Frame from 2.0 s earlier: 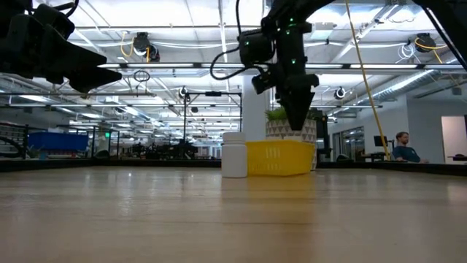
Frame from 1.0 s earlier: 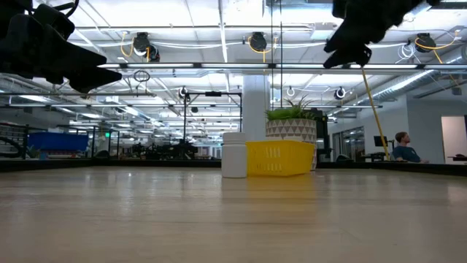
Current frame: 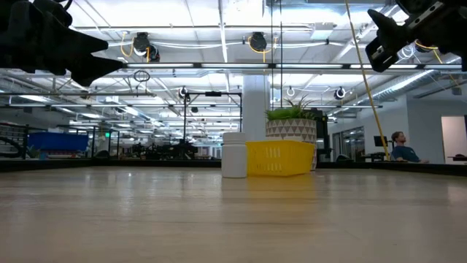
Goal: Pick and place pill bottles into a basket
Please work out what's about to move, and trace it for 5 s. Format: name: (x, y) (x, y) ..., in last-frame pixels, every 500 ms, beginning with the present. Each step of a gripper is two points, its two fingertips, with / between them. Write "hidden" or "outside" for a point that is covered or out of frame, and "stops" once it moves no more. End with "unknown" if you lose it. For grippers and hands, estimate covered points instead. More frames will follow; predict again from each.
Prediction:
robot's left gripper: (124, 65)/(109, 47) (124, 65)/(109, 47) (124, 65)/(109, 45) (123, 64)/(109, 37) (123, 63)/(109, 29) (123, 64)/(109, 28) (124, 67)/(111, 37) (135, 37)/(129, 10) (193, 53)/(206, 42) (203, 80)/(217, 72) (220, 80)/(234, 74)
robot's right gripper: outside outside/(364, 11) (391, 1)/(368, 29) (380, 33)/(362, 54) (372, 85)/(362, 103) (365, 107)/(359, 117) (366, 109)/(361, 122) stops

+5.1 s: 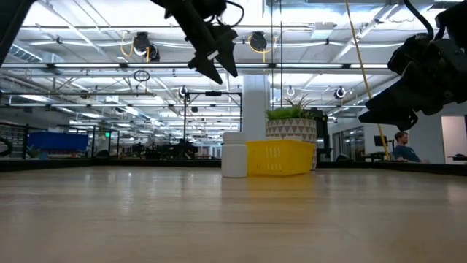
robot's left gripper: (223, 82)/(237, 76) (227, 106)/(240, 102) (235, 111)/(249, 107) (236, 122)/(253, 118) (234, 122)/(253, 118) (239, 134)/(257, 132) (244, 138)/(261, 139) (241, 140)/(257, 138) (245, 142)/(261, 140) (247, 144)/(262, 144) (244, 148)/(260, 147)

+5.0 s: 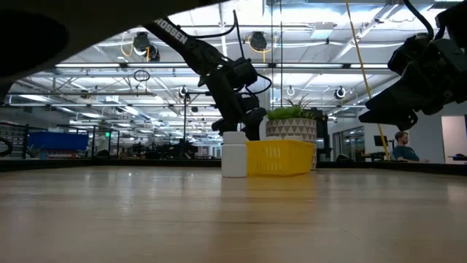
white pill bottle: hidden hidden hidden hidden (245, 104) (262, 103) (275, 107) (280, 133) (285, 149) (289, 153) (292, 153)
robot's left gripper: (244, 148)/(260, 147) (242, 148)/(258, 148) (245, 148)/(257, 148) (250, 140)/(257, 140) (244, 87)/(251, 85) (262, 77)/(268, 74) (274, 99)/(279, 96) (280, 125)/(286, 125) (290, 136)/(297, 137) (290, 139)/(296, 139) (292, 137)/(301, 137)

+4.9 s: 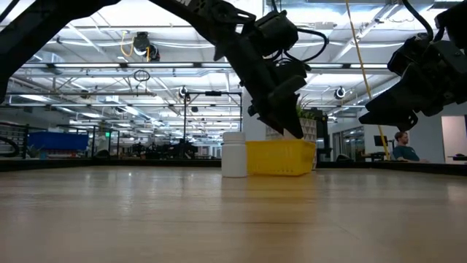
robot's left gripper: (293, 137)/(300, 137) (291, 137)/(301, 137) (286, 140)/(295, 140) (285, 120)/(293, 118) (241, 102)/(250, 98) (239, 38)/(250, 31) (211, 101)/(221, 96) (225, 104)/(234, 99) (222, 119)/(221, 116) (234, 120)/(234, 118) (234, 121)/(233, 118)

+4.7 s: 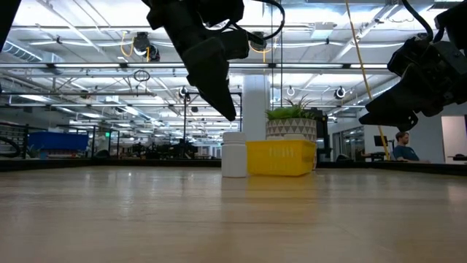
white pill bottle: (234, 155) (234, 155) (234, 155) (234, 155) (234, 155) (234, 155) (234, 155) (233, 152) (232, 148) (238, 131) (250, 105)
robot's left gripper: (234, 121)/(234, 118) (234, 122)/(233, 118) (233, 124)/(232, 117) (233, 123)/(234, 120) (234, 137)/(234, 136) (228, 146)/(233, 145) (231, 144)/(239, 141) (237, 141)/(245, 137) (232, 143)/(237, 141) (242, 106)/(247, 102) (250, 96)/(255, 92)

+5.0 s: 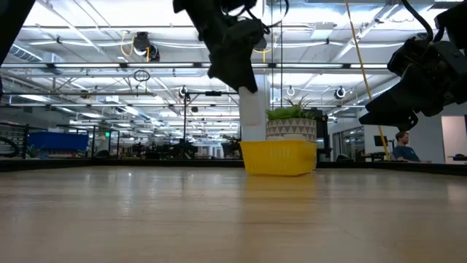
white pill bottle: (250, 105) (262, 111) (271, 121) (271, 132) (269, 142) (268, 150) (268, 154) stops
robot's left gripper: (250, 96)/(255, 92) (263, 96)/(269, 92) (269, 111)/(275, 108) (268, 112)/(274, 110) (267, 126)/(273, 125) (266, 134)/(271, 133) (266, 142)/(271, 141) (266, 143)/(272, 142) (265, 126)/(272, 125) (235, 88)/(241, 79) (208, 5)/outside

